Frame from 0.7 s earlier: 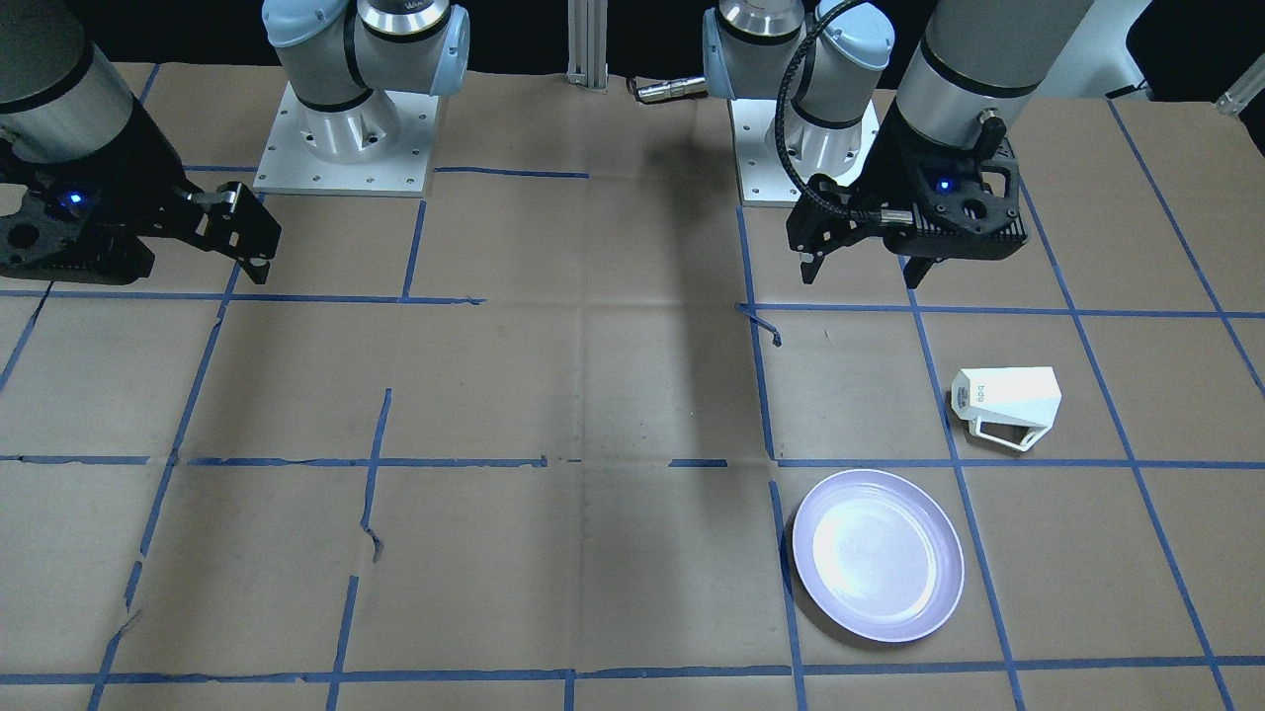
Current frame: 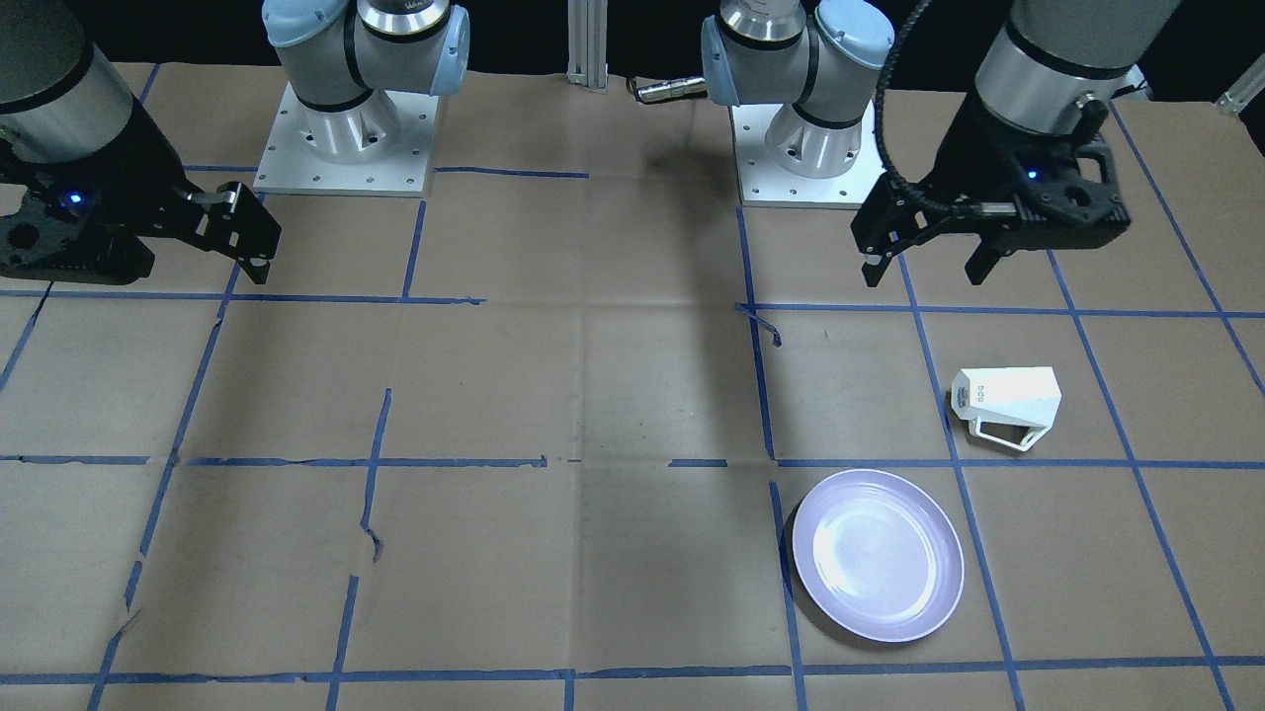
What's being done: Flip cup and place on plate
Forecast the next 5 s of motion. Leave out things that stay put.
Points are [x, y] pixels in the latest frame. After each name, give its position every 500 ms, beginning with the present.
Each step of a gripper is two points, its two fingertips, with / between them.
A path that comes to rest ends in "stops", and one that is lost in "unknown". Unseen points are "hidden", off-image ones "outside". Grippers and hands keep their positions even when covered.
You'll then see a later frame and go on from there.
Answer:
robot's left gripper: [966, 278]/[872, 280] [1095, 243]/[1003, 237] [1219, 224]/[1134, 202] [1241, 253]/[1178, 216] [1213, 290]/[1171, 250] [1167, 342]/[1141, 304] [1120, 384]/[1106, 348] [1075, 402]/[1071, 365] [1040, 404]/[1045, 368] [1023, 405]/[1028, 378] [1029, 395]/[1029, 392]

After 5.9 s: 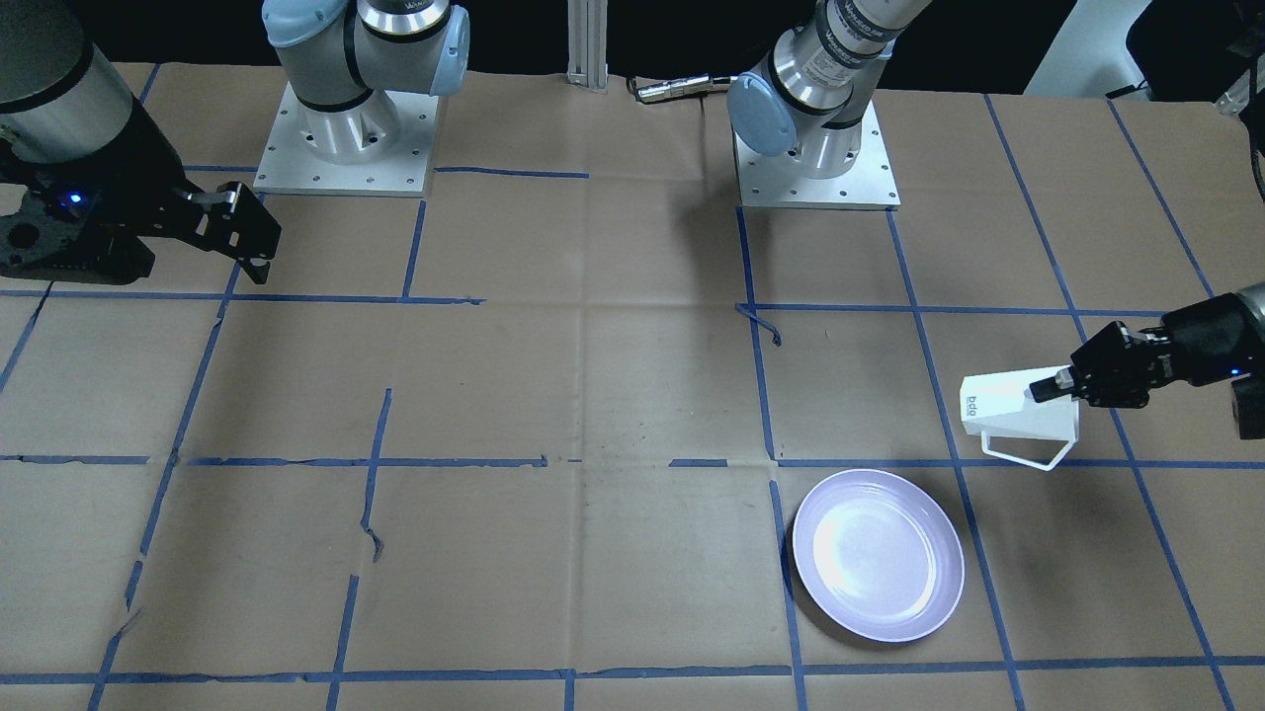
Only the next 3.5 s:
white faceted cup: [1020, 411] [946, 473] [919, 505] [896, 535] [891, 534] [891, 525] stops
robot's left gripper: [1030, 398]/[1029, 396] [939, 453]/[936, 452] [887, 515]/[883, 514] [857, 527]/[853, 526] [856, 520]/[851, 518] [884, 522]/[830, 506] [916, 476]/[830, 461] [901, 364]/[803, 359]

